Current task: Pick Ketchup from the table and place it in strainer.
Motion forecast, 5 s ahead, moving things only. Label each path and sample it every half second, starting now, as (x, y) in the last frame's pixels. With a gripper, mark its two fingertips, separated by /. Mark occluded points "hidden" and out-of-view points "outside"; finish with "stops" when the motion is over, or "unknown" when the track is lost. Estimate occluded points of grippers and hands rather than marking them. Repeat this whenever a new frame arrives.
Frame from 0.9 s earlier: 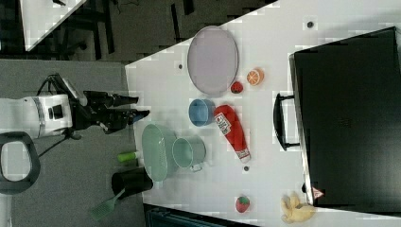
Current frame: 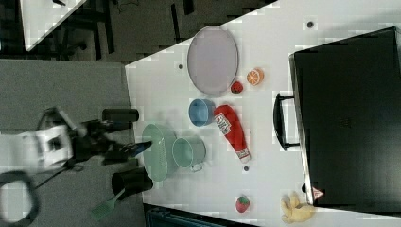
red ketchup bottle: (232, 131) (232, 131) (232, 131) (232, 131) (232, 131) (229, 130) (203, 133) (166, 139) (141, 146) (138, 158) (147, 157)
robot gripper: (133, 125)/(152, 144) (164, 125)/(179, 137) (195, 124)/(206, 131) (224, 123)/(232, 125) (237, 126)/(243, 128) (236, 127)/(241, 127) (209, 131)/(214, 131) (173, 137)/(178, 136) (147, 145)/(152, 144) (144, 158)/(148, 157) (150, 159)/(154, 158)

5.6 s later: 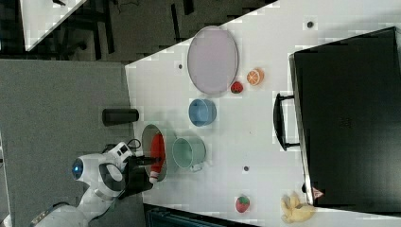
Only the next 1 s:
robot gripper: (157, 160)/(161, 159) (136, 144)/(145, 150) (116, 129)/(129, 141)

